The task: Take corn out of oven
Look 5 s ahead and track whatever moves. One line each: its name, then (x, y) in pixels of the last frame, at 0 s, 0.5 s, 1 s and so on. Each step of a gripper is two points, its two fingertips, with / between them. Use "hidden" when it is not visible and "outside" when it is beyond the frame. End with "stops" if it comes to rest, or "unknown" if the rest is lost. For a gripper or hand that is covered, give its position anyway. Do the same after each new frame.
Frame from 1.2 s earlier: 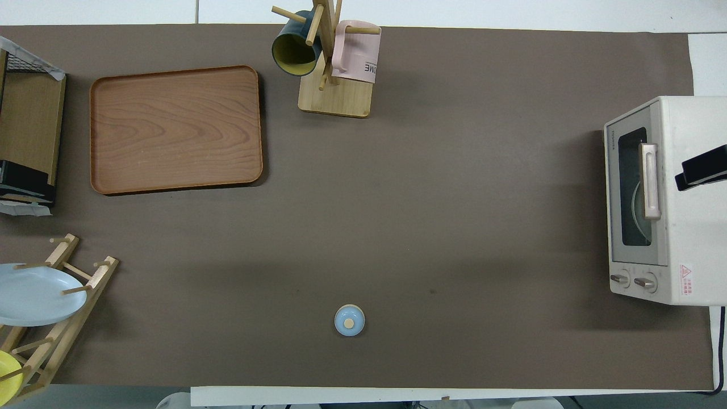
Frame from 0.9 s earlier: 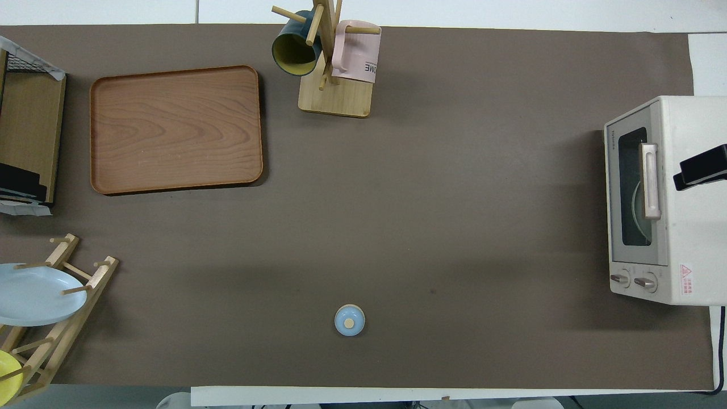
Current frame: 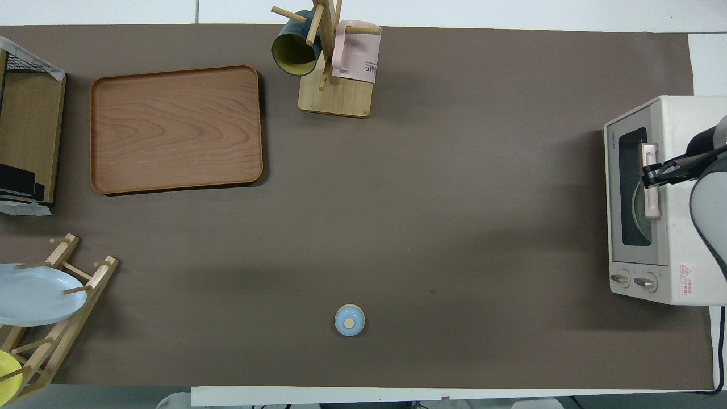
toaster oven door: (635, 184) (635, 184) (635, 184) (609, 186) (589, 189) (574, 193) stops
light green plate: (663, 204) (663, 204) (663, 204) hidden hidden (634, 211) (626, 212) (626, 212) (624, 209) (523, 205) (401, 201)
yellow corn cob: hidden hidden hidden hidden hidden (634, 214) hidden hidden hidden hidden (406, 202)
robot's left gripper: (33, 193)/outside (33, 193)/outside (33, 193)/outside (33, 193)/outside (33, 193)/outside (33, 193)/outside (33, 193)/outside (33, 193)/outside (34, 193)/outside (25, 193)/outside (16, 195)/outside
robot's right gripper: (660, 179)/(648, 182) (648, 183)/(648, 184) (650, 185)/(649, 185) (612, 184)/(611, 184) (529, 178)/(529, 178) (530, 155)/(518, 156) (592, 182)/(565, 181) (595, 196)/(569, 195) (586, 202)/(575, 202) (539, 189)/(537, 189) (359, 191)/(358, 191)

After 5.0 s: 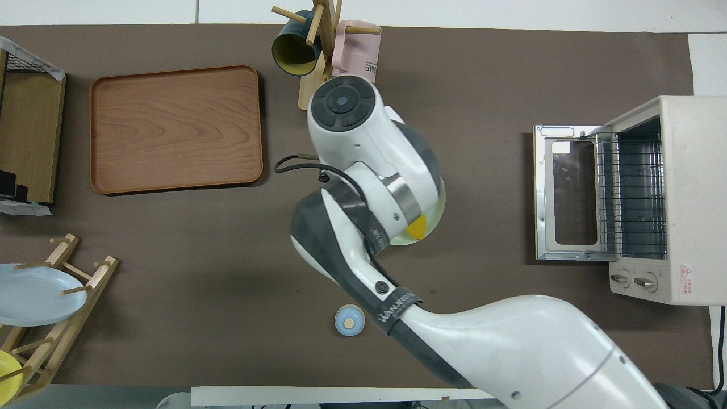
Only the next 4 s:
toaster oven door: (573, 193) (573, 193) (573, 193) (573, 193) (573, 193) (575, 192) (595, 188) (635, 184) (635, 184)
light green plate: (401, 201) (352, 203) stops
yellow corn cob: (406, 202) (354, 206) (351, 206) (351, 206) (350, 203) (315, 182) (199, 141) (171, 112) (171, 112)
robot's left gripper: (16, 195)/outside (16, 195)/outside (98, 186)/(36, 196) (327, 180)/(285, 194) (365, 189)/(335, 202) (325, 169)/(303, 179) (200, 127)/(178, 133) (175, 97)/(137, 102) (81, 142)/(18, 148)
robot's right gripper: (359, 191)/(358, 191) (319, 195)/(310, 193) (395, 138)/(371, 131) (501, 160)/(500, 160) (526, 179)/(526, 179) (536, 179)/(535, 179) (588, 171)/(587, 171) (663, 178)/(659, 179) outside/(685, 165)

